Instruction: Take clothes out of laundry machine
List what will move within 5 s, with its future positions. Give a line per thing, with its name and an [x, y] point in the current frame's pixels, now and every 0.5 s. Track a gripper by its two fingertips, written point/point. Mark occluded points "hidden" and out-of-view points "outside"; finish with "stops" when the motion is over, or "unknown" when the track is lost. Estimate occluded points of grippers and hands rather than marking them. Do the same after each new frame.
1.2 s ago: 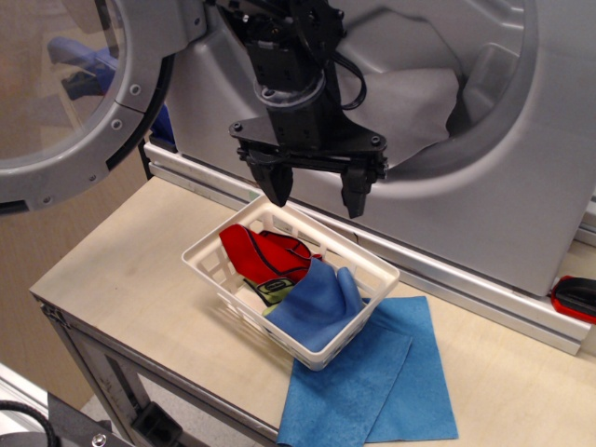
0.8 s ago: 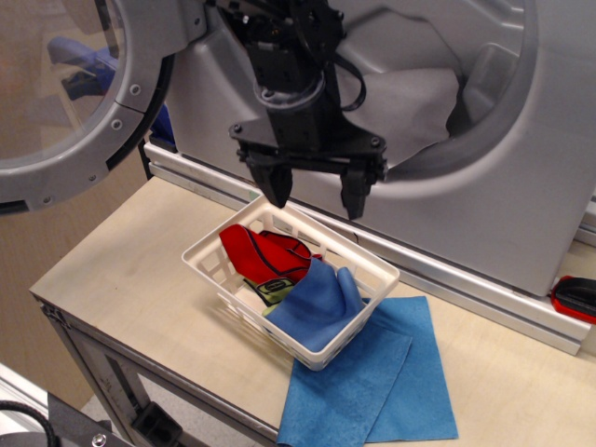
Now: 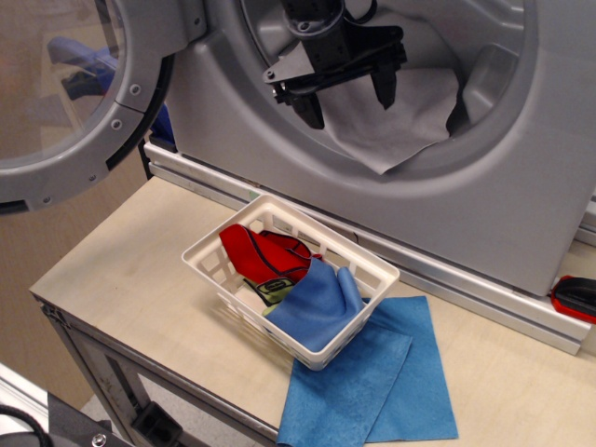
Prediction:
light grey cloth: [384, 110] [384, 110] [388, 108] [397, 108] [411, 107] [425, 107] [436, 110] [385, 187] [328, 261] [323, 266] [318, 271]
black gripper: [319, 129]/[387, 109] [311, 129]/[374, 110] [327, 133]/[387, 113] [343, 137]/[393, 119] [359, 139]/[395, 127] [376, 142]/[397, 135] [389, 143]/[403, 141] [322, 181]/[335, 180] [255, 229]/[268, 230] [257, 247]/[278, 248] [259, 264]/[287, 266]

